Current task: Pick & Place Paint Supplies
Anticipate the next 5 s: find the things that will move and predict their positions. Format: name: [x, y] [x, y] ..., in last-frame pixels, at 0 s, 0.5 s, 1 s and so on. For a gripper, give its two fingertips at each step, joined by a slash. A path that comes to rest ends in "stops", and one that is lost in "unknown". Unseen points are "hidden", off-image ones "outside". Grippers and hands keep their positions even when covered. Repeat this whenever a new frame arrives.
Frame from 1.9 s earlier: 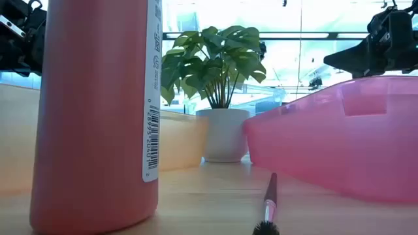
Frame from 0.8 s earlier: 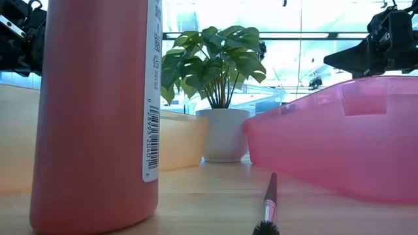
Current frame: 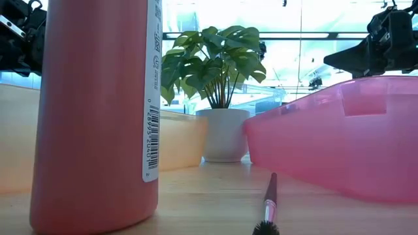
robot's left gripper: [94, 59]/[90, 55] [94, 59]/[90, 55] [94, 59]/[90, 55] [97, 61]/[93, 59] [108, 33]/[105, 27] [109, 29]/[107, 23] [104, 8]/[102, 2] outside outside outside outside
robot's right gripper: [323, 66]/[323, 66] [323, 62]/[323, 62] [324, 49]/[324, 50] [327, 36]/[327, 36] outside [327, 2]/[327, 2] [320, 2]/[320, 2] outside outside outside outside

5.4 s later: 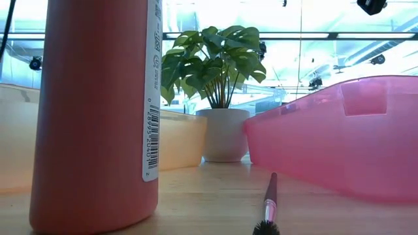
red paint bottle: [97, 112] [97, 112] [97, 112] [112, 93] [130, 70] [156, 57] [193, 62] [223, 72] [226, 97] hidden hidden
robot's left gripper: outside outside outside outside outside outside outside [223, 36]/[226, 30] [218, 72]/[222, 69] [207, 96]/[211, 94] [210, 99]/[214, 98]

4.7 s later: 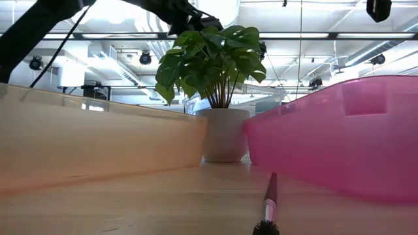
robot's left gripper: [210, 98]/[214, 97] [210, 100]/[214, 98] [205, 96]/[215, 93] [167, 62]/[173, 53] [86, 77]/[92, 64] [41, 120]/[48, 113] [35, 139]/[41, 136] [34, 144]/[40, 141] [34, 148]/[41, 145] [33, 152]/[42, 150] [36, 160]/[44, 161]

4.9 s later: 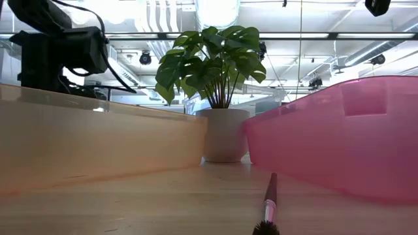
green paint bottle: hidden [71, 102] [104, 49] [153, 8] hidden hidden hidden hidden hidden [247, 21] [241, 62]
robot's left gripper: [33, 162]/[43, 164] [52, 131]/[60, 127] [103, 64]/[107, 52] [172, 15]/[173, 1] outside outside outside outside outside outside outside
robot's right gripper: outside outside outside outside outside outside outside outside outside [253, 2]/[252, 8] [244, 41]/[245, 45]

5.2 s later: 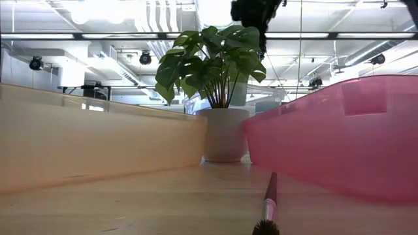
green paint bottle: [239, 78] [239, 94] [237, 103] [236, 108] [235, 114] [234, 118] stops
robot's left gripper: outside outside outside outside outside [142, 1]/outside outside outside outside stops
robot's right gripper: [238, 54]/[239, 57] [236, 75]/[238, 77] [233, 94]/[235, 96] [232, 104]/[233, 106] [230, 94]/[233, 98] [267, 58]/[273, 68] [332, 57]/[343, 70] [363, 118]/[381, 120] [370, 153]/[389, 152] [363, 160]/[382, 159] [361, 156]/[375, 156]

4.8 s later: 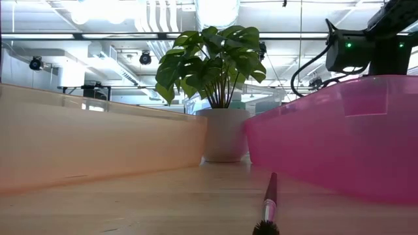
robot's right gripper: [362, 156]/[375, 156] [352, 155]/[373, 156] [337, 161]/[361, 162] [335, 159]/[359, 160] [335, 153]/[349, 155] [299, 14]/[302, 28] outside outside outside outside outside

